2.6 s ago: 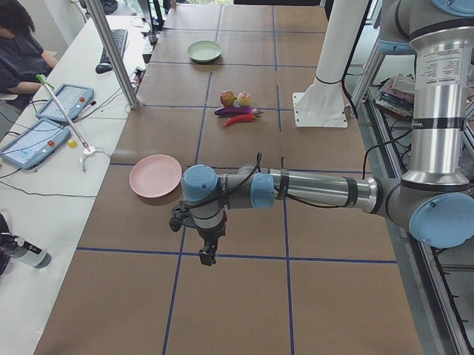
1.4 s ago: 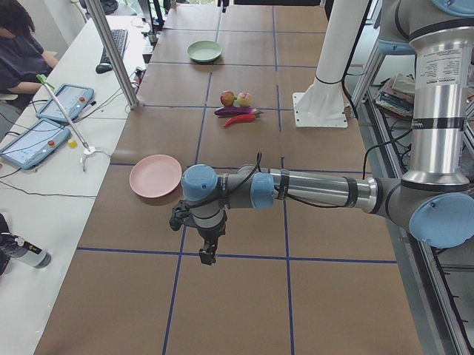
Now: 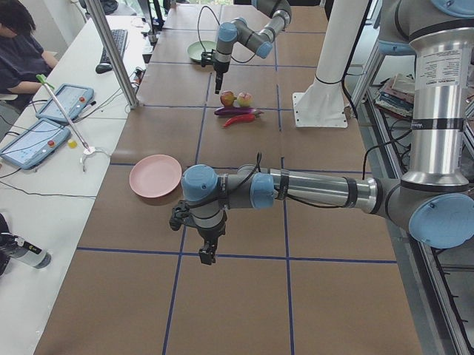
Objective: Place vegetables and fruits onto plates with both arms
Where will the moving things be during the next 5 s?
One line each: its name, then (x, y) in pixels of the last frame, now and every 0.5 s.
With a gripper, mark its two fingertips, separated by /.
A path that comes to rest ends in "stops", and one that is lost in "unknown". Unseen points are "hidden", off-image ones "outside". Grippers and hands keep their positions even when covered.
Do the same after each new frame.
red-yellow pomegranate: (227, 98) (227, 98) (226, 98) (223, 93) (211, 67) (201, 44) (204, 45) (206, 45) stops
robot's right gripper: (217, 94)/(218, 83) (222, 101)/(223, 90) (226, 106)/(227, 94) (222, 100)/(222, 91) (202, 72)/(202, 65) (205, 49)/(202, 43) (210, 48)/(207, 41) (208, 46)/(205, 38) (212, 65)/(212, 57) (236, 95)/(237, 86) (243, 102)/(244, 91)

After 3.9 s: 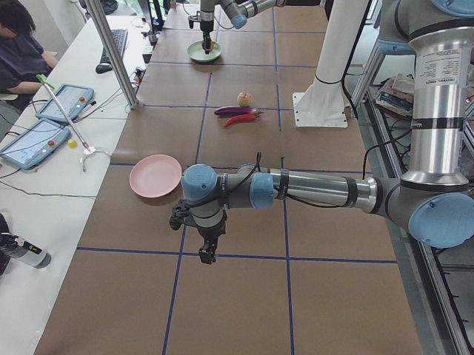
yellow-pink peach: (244, 99) (244, 99) (244, 99) (244, 99) (237, 89) (224, 70) (212, 52) (211, 49) (212, 51) stops
robot's left gripper: (212, 260)/(222, 234) (213, 260)/(222, 235) (213, 261)/(222, 235) (213, 260)/(222, 235) (213, 261)/(222, 235) (214, 262)/(223, 236) (214, 263)/(223, 237) (213, 261)/(222, 236) (212, 259)/(221, 233) (209, 252)/(219, 227) (187, 231)/(202, 209)
robot's right gripper: (208, 56)/(207, 48) (230, 90)/(231, 81) (242, 101)/(243, 90) (244, 105)/(245, 94) (234, 97)/(235, 89) (212, 64)/(211, 57) (210, 49)/(207, 43) (207, 45)/(205, 37) (206, 19)/(204, 11) (228, 3)/outside (241, 3)/outside

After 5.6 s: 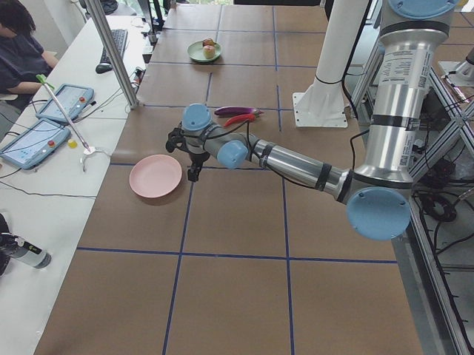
purple eggplant: (237, 112) hidden hidden hidden (236, 110) (230, 110) (199, 132) (169, 155) (155, 164) stops
robot's left gripper: (195, 181)/(204, 161) (215, 145)/(220, 130) (229, 116)/(229, 104) (234, 112)/(233, 101) (236, 113)/(235, 105) (230, 107)/(230, 103) (197, 115)/(197, 111) (162, 154)/(163, 150) (153, 169)/(155, 162) (161, 152)/(164, 137) (204, 128)/(204, 114)

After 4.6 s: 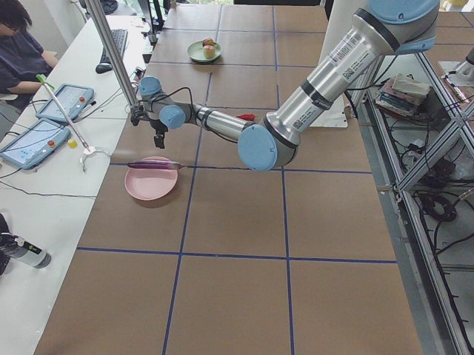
red chili pepper: (240, 119) (240, 119) (240, 119) (238, 119) (218, 122) (181, 132) (139, 166) (141, 171) (142, 175) (143, 180) (143, 180)
robot's left gripper: (164, 148)/(167, 133) (212, 125)/(211, 112) (244, 118)/(242, 107) (250, 120)/(249, 115) (236, 117)/(236, 114) (192, 134)/(192, 130) (156, 169)/(158, 165) (146, 175)/(152, 162) (139, 180)/(148, 161) (124, 210)/(139, 188) (147, 259)/(161, 232)

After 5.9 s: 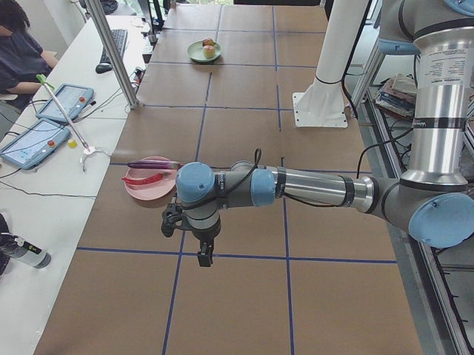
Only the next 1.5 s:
robot's left gripper: (208, 262)/(213, 234) (209, 262)/(214, 234) (206, 258)/(212, 231) (201, 254)/(209, 228)

